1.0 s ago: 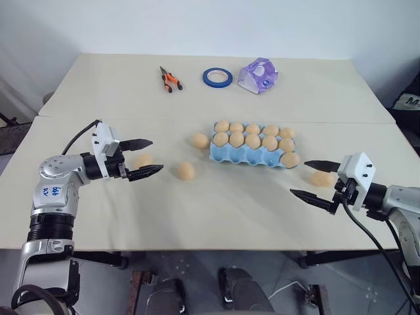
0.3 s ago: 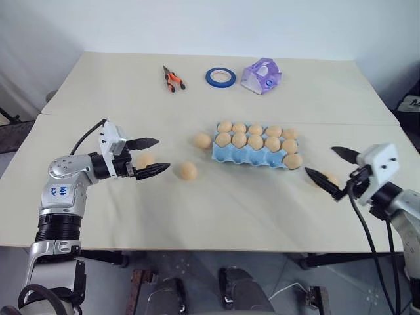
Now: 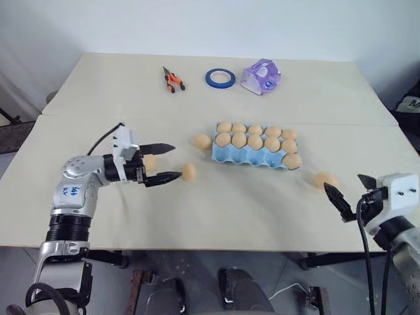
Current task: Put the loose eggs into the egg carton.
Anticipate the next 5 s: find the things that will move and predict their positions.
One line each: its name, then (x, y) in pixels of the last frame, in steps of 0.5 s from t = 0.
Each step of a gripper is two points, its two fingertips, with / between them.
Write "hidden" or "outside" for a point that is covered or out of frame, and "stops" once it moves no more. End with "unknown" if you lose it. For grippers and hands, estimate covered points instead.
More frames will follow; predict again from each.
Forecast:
brown egg: (323, 179) (323, 179) (323, 173) (325, 156) (268, 151) (274, 157) (275, 157) (276, 158) (276, 158) (277, 159) (281, 161)
brown egg: (188, 171) (188, 171) (188, 171) (188, 171) (188, 171) (188, 171) (188, 171) (190, 171) (190, 171) (191, 170) (200, 170)
left gripper: (175, 148)/(182, 174) (189, 155)/(193, 184) (189, 155)/(193, 185) (186, 153)/(192, 182) (177, 152)/(184, 179) (175, 150)/(182, 178) (149, 148)/(164, 172) (105, 162)/(131, 177) (123, 174)/(149, 187) (171, 159)/(194, 174) (187, 159)/(203, 171)
right gripper: (358, 175)/(324, 182) (351, 177)/(319, 178) (336, 171)/(311, 172) (335, 154)/(316, 155) (278, 149)/(261, 153) (284, 150)/(262, 156) (284, 150)/(261, 167) (276, 157)/(262, 183) (271, 160)/(262, 189) (274, 161)/(262, 188) (277, 158)/(263, 184)

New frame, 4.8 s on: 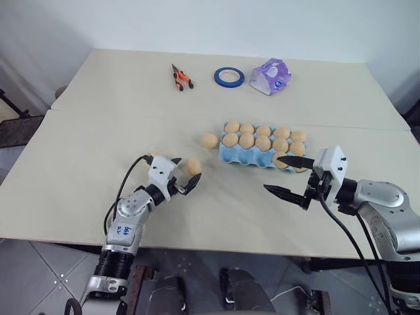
brown egg: (194, 168) (209, 172) (228, 178) (253, 198) (262, 216) (272, 243) (285, 251) (281, 269) hidden hidden hidden
left gripper: (182, 158)/(201, 173) (196, 160)/(206, 168) (207, 158)/(214, 165) (235, 166)/(251, 186) (221, 167)/(236, 189) (198, 168)/(212, 188) (181, 170)/(197, 189) (177, 173)/(194, 190) (178, 178)/(195, 194) (165, 170)/(184, 184) (144, 144)/(163, 159)
right gripper: (276, 158)/(263, 185) (278, 157)/(264, 183) (280, 156)/(265, 182) (282, 171)/(268, 196) (282, 179)/(267, 204) (276, 204)/(265, 232) (271, 217)/(265, 234) (283, 207)/(281, 212) (308, 199)/(306, 202) (321, 187)/(310, 197) (310, 170)/(289, 187)

